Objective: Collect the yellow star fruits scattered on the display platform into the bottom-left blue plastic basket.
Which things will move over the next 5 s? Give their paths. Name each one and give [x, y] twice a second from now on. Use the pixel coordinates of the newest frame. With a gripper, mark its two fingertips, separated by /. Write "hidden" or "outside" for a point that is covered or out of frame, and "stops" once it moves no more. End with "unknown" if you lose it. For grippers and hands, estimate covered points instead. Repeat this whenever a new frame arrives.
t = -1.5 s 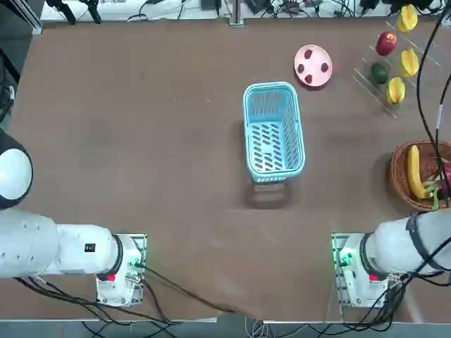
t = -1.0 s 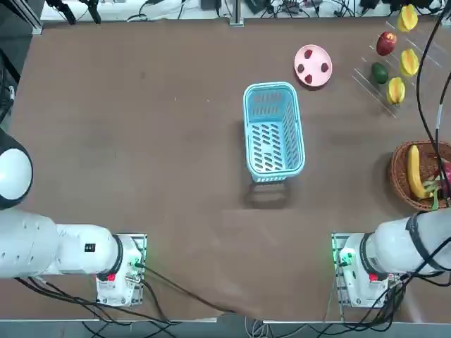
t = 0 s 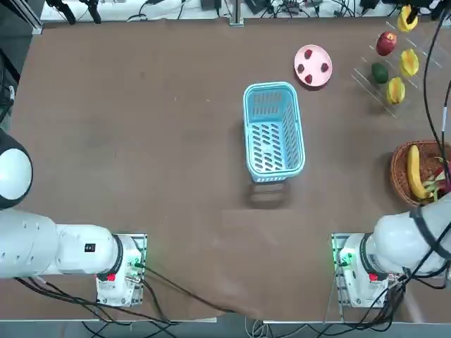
right gripper: [408, 23]/[433, 19] [409, 20]/[433, 16] [410, 17]/[433, 14] [410, 15]/[432, 12] [405, 17]/[427, 12] [404, 17]/[425, 13] [403, 17]/[425, 15] [402, 17]/[423, 15] [402, 15]/[421, 13] [402, 15]/[420, 14] [407, 15]/[416, 13]

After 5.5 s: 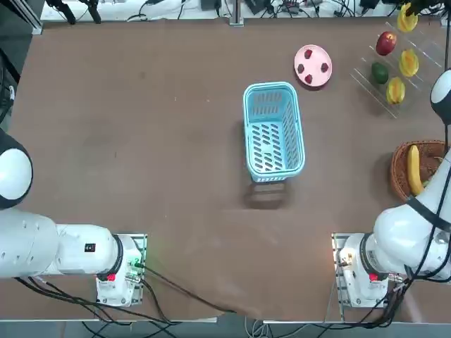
yellow star fruit: [407, 18] [407, 25] [400, 15] [368, 23] [317, 63] [282, 115] [271, 149] [268, 160] stops
right gripper: [407, 16]/[416, 15] [407, 20]/[416, 19] [400, 8]/[409, 7] [366, 14]/[376, 15] [315, 55]/[323, 56] [283, 94]/[294, 98] [295, 91]/[311, 99] [327, 56]/[348, 66] [397, 39]/[422, 42] [413, 49]/[435, 48] [411, 55]/[433, 54]

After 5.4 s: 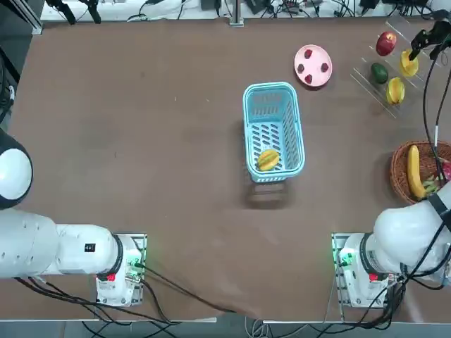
yellow star fruit: [409, 63] [409, 63] [409, 63] [409, 63] [409, 64] [406, 64] [405, 61] [396, 54] [351, 54] [300, 76] [278, 108]
right gripper: [410, 60]/[432, 59] [407, 57]/[428, 57] [403, 54]/[423, 54] [402, 55]/[420, 55] [402, 57]/[417, 57] [405, 59]/[414, 58] [404, 57]/[413, 56] [395, 48]/[405, 47] [348, 46]/[358, 46] [298, 67]/[307, 68] [276, 97]/[285, 101]

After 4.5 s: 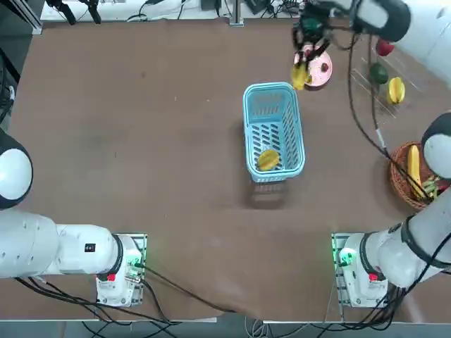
yellow star fruit: [300, 76] [278, 108] [269, 118] [260, 127] stops
right gripper: [298, 67]/[307, 68] [276, 97]/[285, 101] [308, 83]/[323, 88] [340, 68]/[361, 75] [378, 66]/[399, 71] [395, 66]/[416, 69] [395, 66]/[416, 68] [400, 70]/[420, 73] [399, 84]/[419, 89] [396, 86]/[415, 90] [393, 87]/[412, 91]

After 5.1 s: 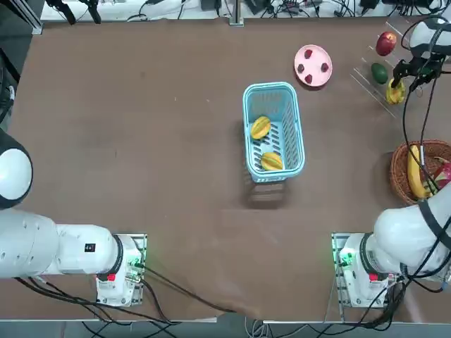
yellow star fruit: [395, 91] [399, 88] [402, 85] [390, 76] [362, 61] [302, 86] [284, 124] [278, 134] [276, 135] stops
right gripper: [393, 87]/[411, 91] [396, 84]/[411, 86] [400, 81]/[411, 82] [389, 70]/[398, 72] [361, 53]/[370, 55] [300, 75]/[309, 77] [281, 115]/[290, 119] [295, 102]/[308, 106] [321, 71]/[340, 76] [347, 40]/[371, 46] [369, 31]/[396, 35]

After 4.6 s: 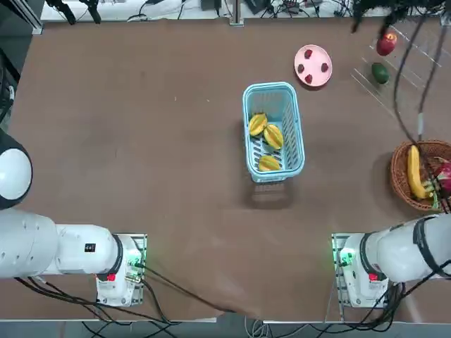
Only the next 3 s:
right gripper: [353, 32]/[379, 38] [374, 31]/[401, 33] [395, 31]/[424, 29] [387, 26]/[415, 22] [380, 22]/[407, 18] [377, 16]/[405, 12] [376, 13]/[403, 10]

